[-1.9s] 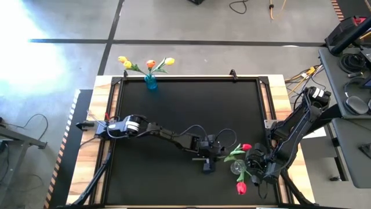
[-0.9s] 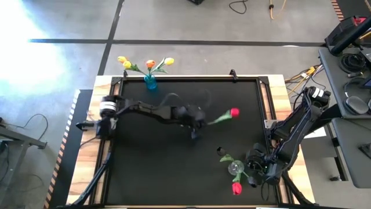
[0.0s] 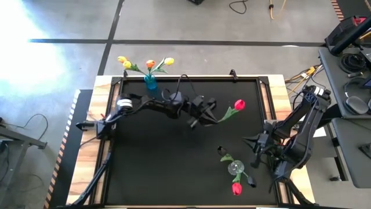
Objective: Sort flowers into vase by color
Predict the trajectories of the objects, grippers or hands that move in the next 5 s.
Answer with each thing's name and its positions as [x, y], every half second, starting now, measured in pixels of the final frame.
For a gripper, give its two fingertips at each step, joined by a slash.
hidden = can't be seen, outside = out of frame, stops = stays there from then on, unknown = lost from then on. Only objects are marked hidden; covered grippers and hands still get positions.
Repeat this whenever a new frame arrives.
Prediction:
red tulip: [231, 112] [240, 123] [246, 127] [250, 127] [248, 132] [249, 135] [253, 143] [253, 148] [252, 154] [246, 162] [240, 163]
left gripper: [218, 123]/[219, 121] [228, 135]/[229, 133] [235, 138]/[236, 136] [239, 136]/[240, 135] [241, 132]/[242, 131] [246, 126]/[247, 123] [243, 117]/[245, 113] [234, 115]/[237, 110] [222, 111]/[225, 107] [213, 111]/[216, 107] [212, 111]/[214, 107]
right gripper: [243, 141]/[243, 137] [241, 140]/[242, 135] [241, 139]/[242, 133] [242, 138]/[243, 132] [243, 137]/[244, 135] [243, 140]/[244, 139] [242, 147]/[242, 145] [242, 154]/[242, 152] [241, 160]/[241, 158] [239, 165]/[239, 163] [237, 167]/[238, 164]

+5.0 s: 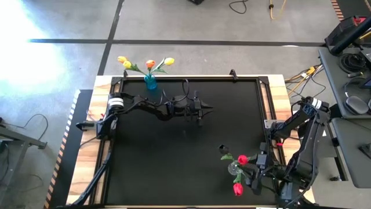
red tulip: [240, 163] [238, 167] [235, 171] [233, 176] stops
left gripper: [212, 111]/[214, 107] [203, 111]/[205, 108] [195, 112]/[196, 109] [186, 112]/[187, 109] [174, 113]/[175, 110] [173, 112]/[173, 110] [170, 113]/[170, 110] [162, 113]/[162, 111] [154, 113]/[154, 111] [149, 111]/[149, 109] [145, 109]/[145, 106]
right gripper: [237, 167]/[238, 164] [239, 155]/[240, 152] [242, 144]/[242, 140] [244, 133]/[244, 128] [243, 114]/[243, 112] [232, 114]/[232, 112] [225, 110]/[225, 109] [224, 111]/[224, 109] [223, 111]/[223, 109] [226, 113]/[226, 111] [231, 114]/[231, 112]

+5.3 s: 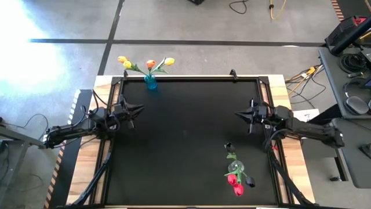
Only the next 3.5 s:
right gripper: [235, 114]/[235, 112] [235, 110]/[236, 109] [235, 108]/[236, 107] stops

